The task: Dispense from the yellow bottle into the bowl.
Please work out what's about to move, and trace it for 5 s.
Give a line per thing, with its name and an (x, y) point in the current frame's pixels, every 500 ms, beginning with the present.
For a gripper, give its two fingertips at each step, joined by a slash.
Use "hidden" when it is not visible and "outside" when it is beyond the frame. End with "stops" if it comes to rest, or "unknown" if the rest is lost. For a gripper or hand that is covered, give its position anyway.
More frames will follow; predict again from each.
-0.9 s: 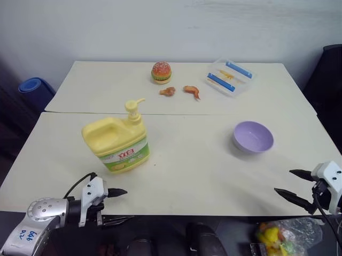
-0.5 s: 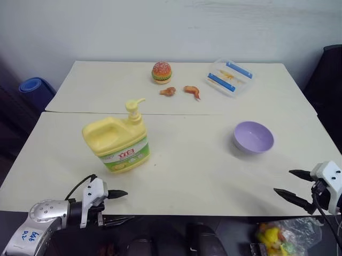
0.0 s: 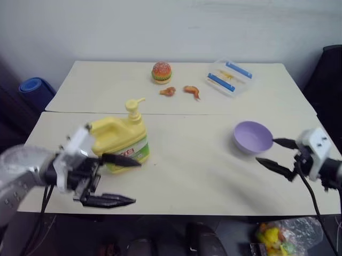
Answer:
purple bowl: (253, 138) (251, 137) (253, 135) (256, 134) (245, 123) (183, 103) (154, 98) (135, 92) (132, 92) (134, 93) (137, 97)
yellow bottle pump head: (134, 105) (131, 105) (132, 105) (131, 105) (127, 105) (127, 104) (116, 106) (114, 106) (114, 106) (115, 107) (118, 110)
left gripper: (142, 164)/(136, 201) (178, 123)/(168, 160) (176, 124)/(165, 159) (174, 121)/(164, 156) (150, 82)/(144, 115) (126, 82)/(126, 85) (115, 89)/(115, 92) (108, 102)/(108, 104) (116, 101)/(116, 103) (115, 104)/(115, 106) (116, 108)/(116, 111)
right gripper: (272, 140)/(255, 158) (252, 139)/(238, 154) (244, 140)/(237, 146) (244, 141)/(237, 146) (240, 133)/(231, 138) (183, 115)/(177, 123) (156, 110)/(153, 119) (140, 107)/(137, 116) (139, 106)/(135, 117) (140, 108)/(137, 118) (142, 112)/(140, 121)

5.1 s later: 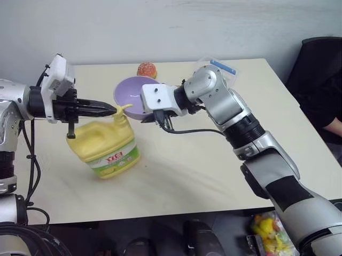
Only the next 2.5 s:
purple bowl: (137, 98) (141, 100) (142, 105) (141, 103) (169, 113) (213, 137)
yellow bottle pump head: (119, 111) (121, 112) (123, 115) (121, 114) (122, 108) (123, 105)
left gripper: (117, 109)/(116, 111) (119, 110)/(119, 113) (120, 114)/(120, 116) (118, 113)/(118, 115) (105, 86)/(105, 101) (113, 108)/(108, 141)
right gripper: (143, 113)/(141, 122) (145, 115)/(143, 124) (146, 118)/(144, 127) (145, 117)/(143, 126) (172, 126)/(167, 134) (209, 146)/(203, 152)

